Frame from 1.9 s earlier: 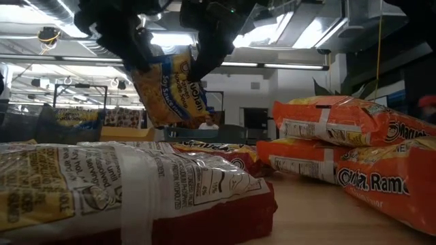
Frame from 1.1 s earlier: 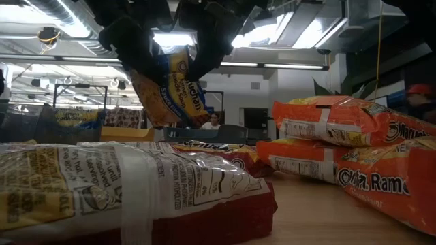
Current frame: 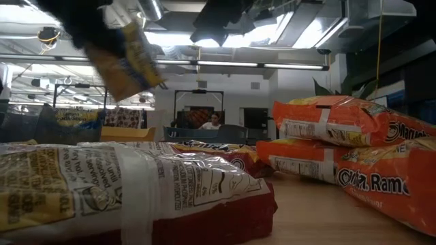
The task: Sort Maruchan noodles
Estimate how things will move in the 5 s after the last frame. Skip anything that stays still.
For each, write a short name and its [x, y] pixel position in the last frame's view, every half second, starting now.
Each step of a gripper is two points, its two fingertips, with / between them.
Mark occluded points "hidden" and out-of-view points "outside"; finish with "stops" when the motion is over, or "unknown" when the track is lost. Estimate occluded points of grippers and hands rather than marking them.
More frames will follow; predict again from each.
blue soy sauce ramen packet: [123, 63] [101, 60] [93, 52] [83, 59] [64, 82] [52, 97] [46, 107] [51, 113] [58, 118] [57, 120] [59, 123]
robot's left gripper: [122, 60]/[124, 57] [101, 58]/[102, 54] [96, 51]/[94, 46] [85, 59]/[83, 55] [61, 84]/[60, 82] [57, 90]/[53, 90] [51, 99]/[45, 98] [59, 104]/[54, 103] [66, 110]/[62, 109] [70, 111]/[65, 110] [71, 108]/[69, 111]
robot's right gripper: [195, 25]/[193, 38] [158, 22]/[157, 33] [127, 26]/[128, 37] [116, 46]/[120, 57] [112, 57]/[116, 67] [113, 63]/[117, 74] [116, 70]/[120, 80] [117, 70]/[120, 81] [119, 71]/[120, 83] [119, 69]/[119, 81] [102, 57]/[104, 72]

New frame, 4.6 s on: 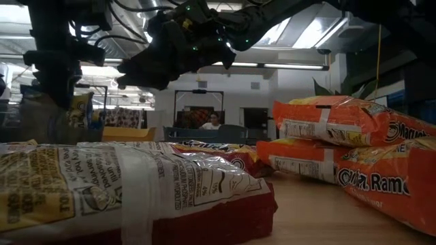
orange chicken ramen packet: [354, 122] [354, 122] [354, 122] [354, 122] [354, 122] [352, 120] [349, 118] [349, 118] [347, 117] [344, 117] [341, 115]
orange chicken ramen packet: [322, 162] [322, 162] [322, 162] [322, 162] [321, 162] [316, 164] [311, 166] [310, 167] [308, 167] [304, 168] [301, 168]
orange chicken ramen packet: [398, 184] [398, 184] [398, 184] [398, 184] [398, 184] [401, 188] [404, 192] stops
robot's left gripper: [71, 110]/[66, 111] [73, 105]/[72, 108] [98, 74]/[102, 75] [142, 32]/[146, 18] [176, 38]/[180, 18] [223, 54]/[229, 32] [247, 80]/[253, 56] [288, 90]/[298, 67] [291, 136]/[307, 119] [285, 159]/[302, 142] [290, 158]/[309, 136]
robot's right gripper: [117, 66]/[117, 79] [102, 59]/[104, 73] [115, 58]/[119, 74] [213, 75]/[217, 91] [317, 129]/[323, 134] [353, 160]/[361, 169] [345, 122]/[355, 139] [367, 100]/[398, 123] [377, 125]/[418, 152] [372, 133]/[415, 161] [387, 129]/[435, 161]

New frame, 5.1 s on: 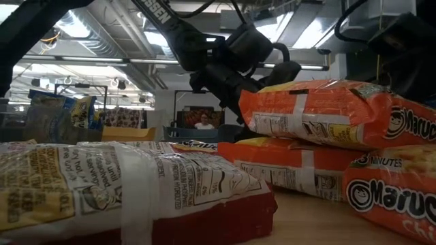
blue soy sauce ramen packet: hidden hidden hidden hidden hidden [236, 77] [135, 62] [75, 73] [43, 93] [36, 105] [38, 111]
robot's left gripper: [291, 157]/[310, 135] [291, 156]/[310, 135] [308, 136]/[324, 106] [309, 135]/[321, 114] [308, 101]/[313, 90] [229, 72]/[233, 63] [117, 42]/[116, 36] [86, 55]/[80, 50] [44, 76]/[36, 72] [43, 89]/[33, 84] [43, 98]/[32, 94]
robot's right gripper: [387, 131]/[435, 162] [346, 137]/[378, 159] [338, 139]/[367, 158] [336, 132]/[365, 152] [330, 75]/[351, 101] [340, 22]/[348, 55] [347, 38]/[355, 67] [348, 42]/[357, 69] stops

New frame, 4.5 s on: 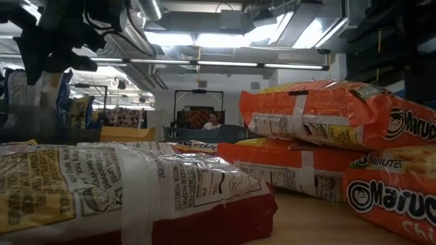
blue soy sauce ramen packet: [36, 105] [38, 111] [40, 116] [42, 121] stops
robot's left gripper: [43, 89]/[33, 84] [43, 98]/[32, 94] [69, 90]/[53, 86] [125, 41]/[122, 36] outside outside [193, 4]/outside [236, 25]/[240, 2] [268, 83]/[273, 60] [262, 120]/[269, 101] [269, 130]/[276, 111]
robot's right gripper: [348, 44]/[357, 71] [349, 44]/[358, 71] [350, 44]/[359, 71] [406, 105]/[432, 122] outside outside [293, 114]/[315, 133] [380, 122]/[420, 139] [365, 148]/[408, 167] [309, 143]/[336, 154] [363, 138]/[402, 154]

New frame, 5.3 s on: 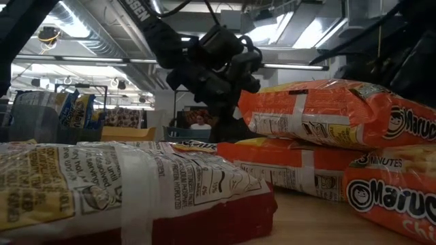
robot's left gripper: [264, 142]/[273, 124] [246, 166]/[260, 147] [254, 167]/[268, 143] [258, 158]/[267, 141] [259, 149]/[264, 138] [259, 138]/[263, 129] [266, 106]/[267, 103] [252, 131]/[260, 113] [242, 168]/[258, 148] [250, 168]/[269, 144] [261, 157]/[277, 133]
robot's right gripper: [349, 152]/[388, 170] [318, 154]/[350, 171] [296, 154]/[323, 167] [296, 153]/[322, 167] [300, 150]/[319, 160] [309, 126]/[324, 136] [329, 117]/[344, 129] [324, 129]/[359, 152] [312, 143]/[349, 168] [288, 137]/[320, 162] [281, 137]/[311, 162]

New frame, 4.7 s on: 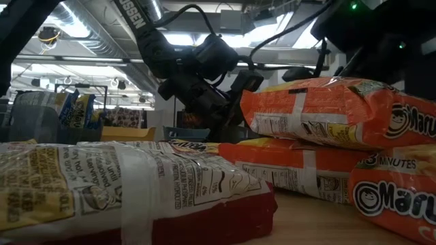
blue soy sauce ramen packet: hidden hidden hidden hidden [247, 59] [155, 29] [82, 45] [51, 67] [40, 91] [38, 101] [32, 112]
robot's left gripper: [251, 167]/[270, 142] [269, 143]/[283, 116] [272, 135]/[283, 113] [274, 122]/[280, 106] [259, 27]/[259, 9] [153, 38]/[154, 25] [62, 41]/[60, 33] [45, 59]/[40, 51] [43, 87]/[37, 80] [39, 97]/[34, 91] [37, 92]/[29, 81]
robot's right gripper: [284, 145]/[316, 169] [281, 130]/[310, 157] [287, 120]/[312, 148] [325, 109]/[343, 138] [340, 110]/[356, 132] [337, 111]/[353, 132] [334, 111]/[350, 132] [330, 111]/[349, 132] stops

